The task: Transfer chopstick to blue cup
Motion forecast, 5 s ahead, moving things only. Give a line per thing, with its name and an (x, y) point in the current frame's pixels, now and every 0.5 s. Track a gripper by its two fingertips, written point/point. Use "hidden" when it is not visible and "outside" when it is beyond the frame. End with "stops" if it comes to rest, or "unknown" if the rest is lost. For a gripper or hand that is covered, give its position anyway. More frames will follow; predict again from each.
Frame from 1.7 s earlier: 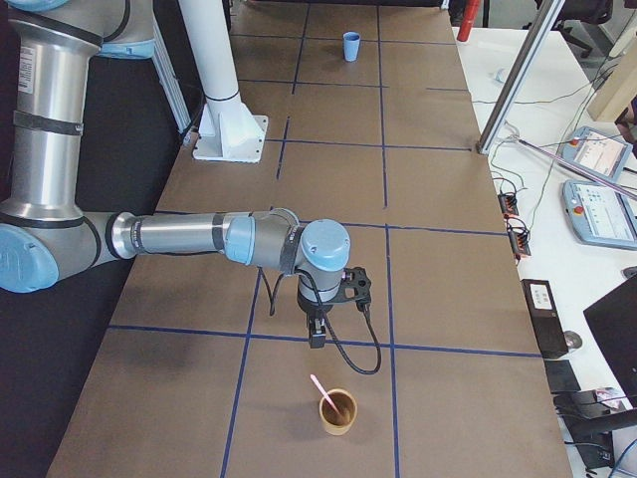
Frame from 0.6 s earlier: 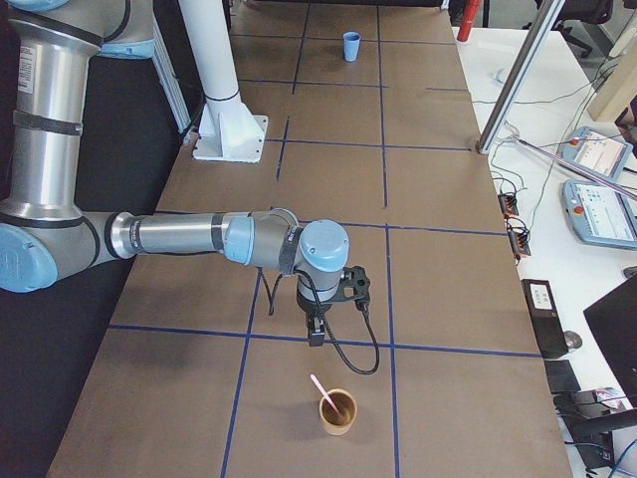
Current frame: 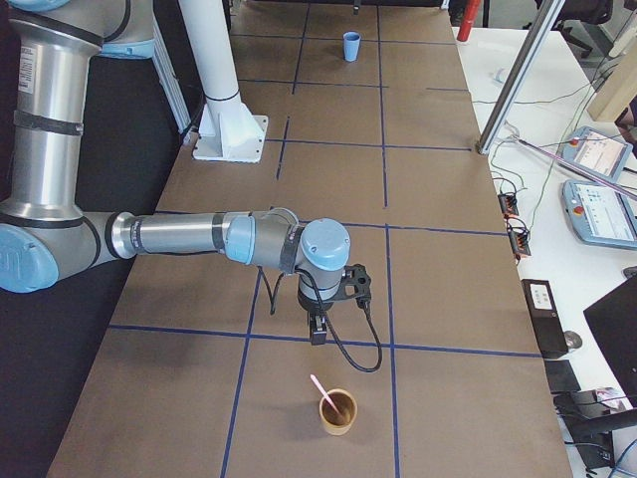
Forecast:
blue cup: (351, 46) (351, 46) (352, 46) (351, 52) (346, 82) (340, 113) (339, 127) stops
robot's left gripper: (356, 5)/(354, 13) (351, 25)/(350, 33) (348, 37)/(347, 43) (353, 41)/(352, 42) (353, 66)/(353, 66) (336, 110)/(336, 110) (336, 125)/(336, 125) (335, 124)/(335, 127) (337, 98)/(338, 108) (338, 93)/(340, 101) (337, 90)/(340, 99)
robot's right gripper: (310, 301)/(315, 337) (311, 303)/(316, 339) (311, 303)/(315, 339) (310, 304)/(313, 340) (309, 309)/(311, 345) (311, 307)/(314, 344) (312, 305)/(316, 341) (312, 304)/(316, 340) (319, 312)/(319, 349) (315, 337)/(306, 375) (321, 370)/(308, 406)

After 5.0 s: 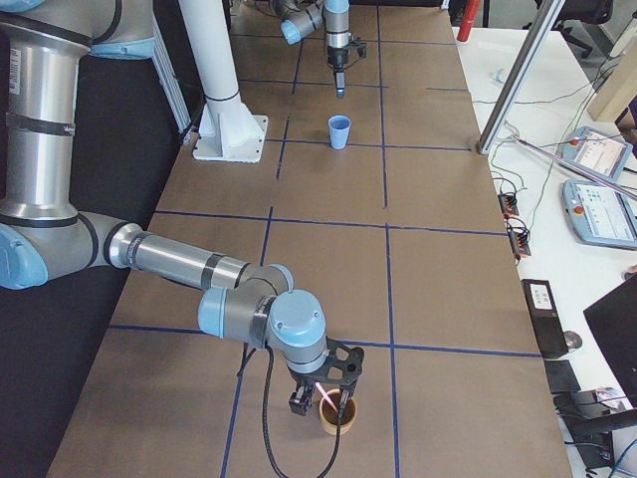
pink chopstick: (327, 397) (327, 398) (326, 399) (326, 399) (328, 393) (331, 371) (335, 343) (341, 301) (352, 206) (360, 128) (351, 115)
robot's left gripper: (337, 90)/(340, 99) (337, 89)/(339, 97) (336, 88)/(339, 97) (336, 88)/(339, 97) (336, 88)/(338, 97) (335, 88)/(338, 97) (336, 88)/(338, 96) (335, 81)/(337, 88) (337, 74)/(339, 81) (341, 71)/(344, 78) (341, 69)/(345, 77)
robot's right gripper: (320, 367)/(308, 404) (323, 381)/(309, 413) (323, 375)/(311, 403) (320, 381)/(313, 395) (318, 383)/(316, 387) (321, 378)/(320, 382) (322, 342)/(320, 346) (325, 279)/(323, 283) (354, 184)/(353, 187) (353, 111)/(353, 113) (344, 90)/(343, 92)

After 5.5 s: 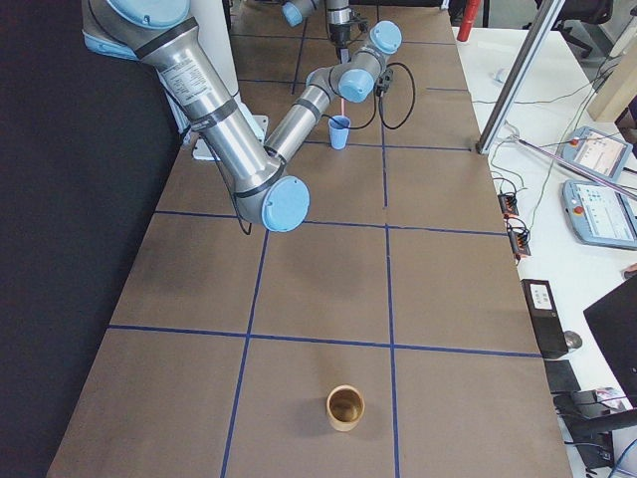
pink chopstick: (342, 103) (342, 118) (343, 127) stops
robot's left gripper: (341, 69)/(345, 76) (342, 69)/(345, 76) (343, 67)/(347, 74) (350, 56)/(352, 65) (356, 27)/(354, 38) (364, 3)/(359, 13) outside outside outside stops
robot's right gripper: (339, 92)/(339, 94) (342, 105)/(341, 107) (340, 109)/(338, 114) (362, 112)/(354, 134) (368, 190)/(362, 218) (367, 293)/(370, 328) (356, 323)/(362, 360) (355, 321)/(364, 358) (354, 321)/(364, 357) (355, 318)/(366, 354) (356, 313)/(367, 349)

